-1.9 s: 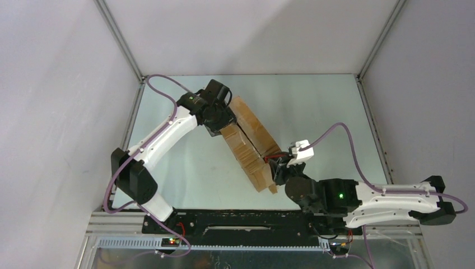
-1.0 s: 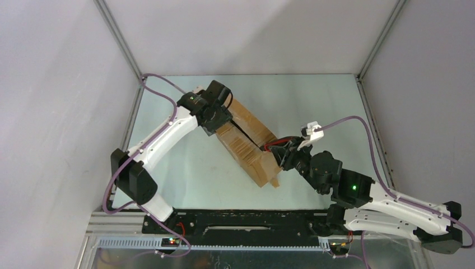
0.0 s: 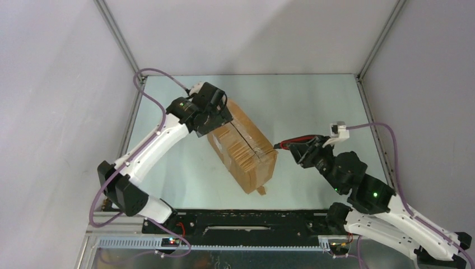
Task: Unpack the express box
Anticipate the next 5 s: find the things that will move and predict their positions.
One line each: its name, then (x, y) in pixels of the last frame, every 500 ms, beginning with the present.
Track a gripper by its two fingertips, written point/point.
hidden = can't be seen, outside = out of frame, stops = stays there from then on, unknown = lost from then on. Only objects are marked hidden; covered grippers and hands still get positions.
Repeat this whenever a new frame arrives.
brown cardboard box: (240, 146) (240, 146) (239, 146) (235, 148) (230, 151) stops
red and black utility knife: (298, 141) (293, 159) (289, 160) (292, 147) (289, 141) (293, 142) (297, 146) stops
robot's left gripper: (209, 130)/(228, 120) (189, 123)/(211, 115) (188, 114)/(206, 102) (183, 137)/(198, 122) (168, 149)/(186, 135) (196, 129)/(221, 125) (222, 108)/(246, 116) (222, 134)/(239, 154) (233, 140)/(241, 165) (249, 140)/(252, 166) (249, 141)/(250, 165)
robot's right gripper: (288, 143)/(292, 142) (283, 165)/(287, 165) (282, 165)/(285, 166) (284, 150)/(288, 151) (282, 142)/(286, 142) (286, 144)/(289, 145) (289, 148)/(293, 148) (291, 142)/(293, 144) (294, 140)/(295, 143) (293, 144)/(294, 146) (292, 145)/(293, 147)

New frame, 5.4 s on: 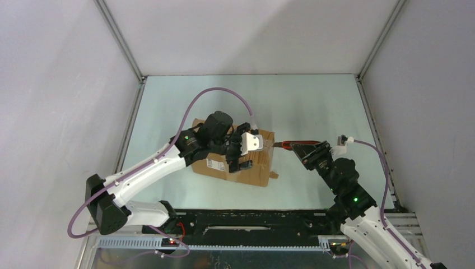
robot's left gripper: (249, 143)/(251, 167) (250, 144)/(252, 167) (251, 146)/(253, 166) (252, 147)/(255, 165) (252, 145)/(256, 162) (253, 143)/(256, 158) (254, 141)/(258, 157) (254, 141)/(259, 164) (253, 139)/(258, 161) (253, 145)/(258, 166) (254, 145)/(258, 162)

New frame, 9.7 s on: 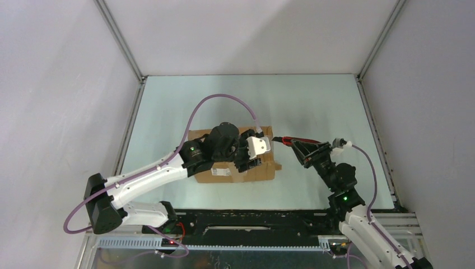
red and black utility knife: (298, 141) (298, 142) (297, 143) (297, 143) (296, 143) (294, 143) (292, 144) (298, 151) (298, 154) (294, 154) (298, 151)
robot's right gripper: (292, 139)/(291, 142) (293, 140)/(292, 143) (292, 141)/(292, 143) (291, 142)/(291, 144) (291, 141)/(290, 144) (287, 142)/(287, 145) (283, 141)/(283, 144) (291, 151)/(291, 152) (295, 156)/(295, 158) (288, 153)/(288, 155) (292, 149)/(291, 151)

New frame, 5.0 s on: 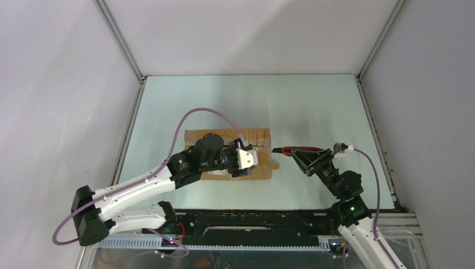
robot's left gripper: (252, 148)/(255, 166) (252, 148)/(255, 166) (252, 149)/(255, 166) (252, 149)/(255, 166) (255, 149)/(258, 166) (254, 146)/(257, 163) (255, 145)/(257, 163) (245, 135)/(251, 151) (248, 143)/(252, 160) (248, 137)/(254, 160) (257, 137)/(261, 161)
robot's right gripper: (292, 149)/(291, 151) (288, 148)/(288, 150) (289, 148)/(289, 149) (288, 147)/(288, 149) (286, 148)/(286, 150) (288, 148)/(287, 150) (290, 150)/(289, 152) (288, 161)/(288, 162) (288, 153)/(288, 154) (288, 155)/(288, 156) (287, 163)/(287, 162)

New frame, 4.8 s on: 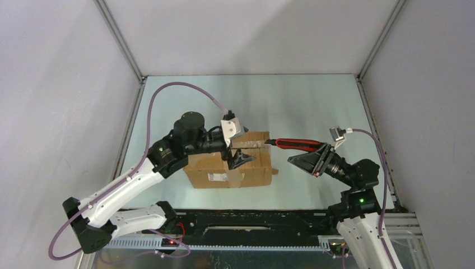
red and black utility knife: (295, 144) (287, 152) (285, 154) (296, 141) (305, 132) (305, 132) (305, 133) (307, 137) (309, 140) (307, 142) (304, 141)
robot's left gripper: (249, 132)/(256, 157) (266, 141)/(267, 163) (270, 157)/(271, 167) (283, 154)/(283, 154) (295, 145)/(295, 145) (295, 145)/(295, 145) (292, 146)/(295, 148) (256, 137)/(267, 155) (250, 144)/(255, 166) (252, 140)/(256, 162) (255, 141)/(259, 163)
robot's right gripper: (289, 157)/(289, 157) (284, 169)/(284, 167) (278, 169)/(279, 168) (285, 152)/(289, 145) (291, 131)/(292, 129) (288, 130)/(288, 129) (289, 131)/(289, 130) (297, 134)/(298, 134) (296, 138)/(296, 139) (293, 138)/(293, 139) (292, 138)/(292, 139)

